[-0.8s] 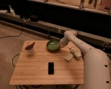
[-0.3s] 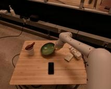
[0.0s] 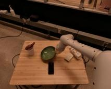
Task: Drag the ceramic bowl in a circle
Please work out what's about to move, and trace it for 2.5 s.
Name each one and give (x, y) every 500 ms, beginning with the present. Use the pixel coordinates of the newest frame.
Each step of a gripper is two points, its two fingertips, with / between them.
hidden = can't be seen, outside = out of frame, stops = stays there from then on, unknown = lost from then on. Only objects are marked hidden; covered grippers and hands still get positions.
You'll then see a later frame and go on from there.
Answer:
green ceramic bowl: (48, 54) (55, 55) (62, 51) (58, 49) (53, 48) (51, 47)
robot's right gripper: (57, 54)/(56, 54) (64, 57)/(63, 57) (69, 53)/(69, 53) (66, 49)/(66, 49) (61, 48)/(60, 48) (58, 50)/(57, 49)

